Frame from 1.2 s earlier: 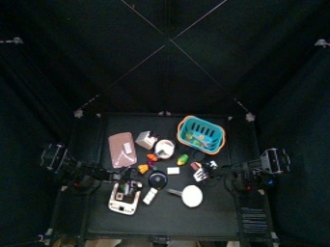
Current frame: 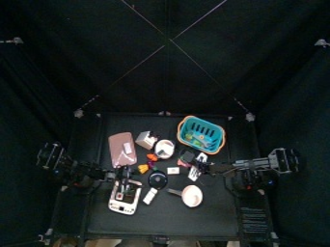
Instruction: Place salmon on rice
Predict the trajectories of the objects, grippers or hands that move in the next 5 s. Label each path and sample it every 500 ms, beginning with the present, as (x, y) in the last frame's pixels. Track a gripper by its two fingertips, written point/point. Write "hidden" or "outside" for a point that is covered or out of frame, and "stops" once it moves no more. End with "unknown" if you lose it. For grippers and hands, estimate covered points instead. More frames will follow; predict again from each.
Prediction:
pink salmon slice: (181, 163) (173, 165) (170, 169) (171, 172) stops
robot's right gripper: (185, 169)/(188, 163) (178, 169)/(179, 163) (176, 172)/(177, 165) (177, 173)/(177, 166) (176, 173)/(177, 166) (176, 174)/(176, 167) (176, 174)/(176, 167) (176, 174)/(176, 165) (173, 173)/(174, 164) (172, 171)/(172, 167) (171, 172)/(171, 169)

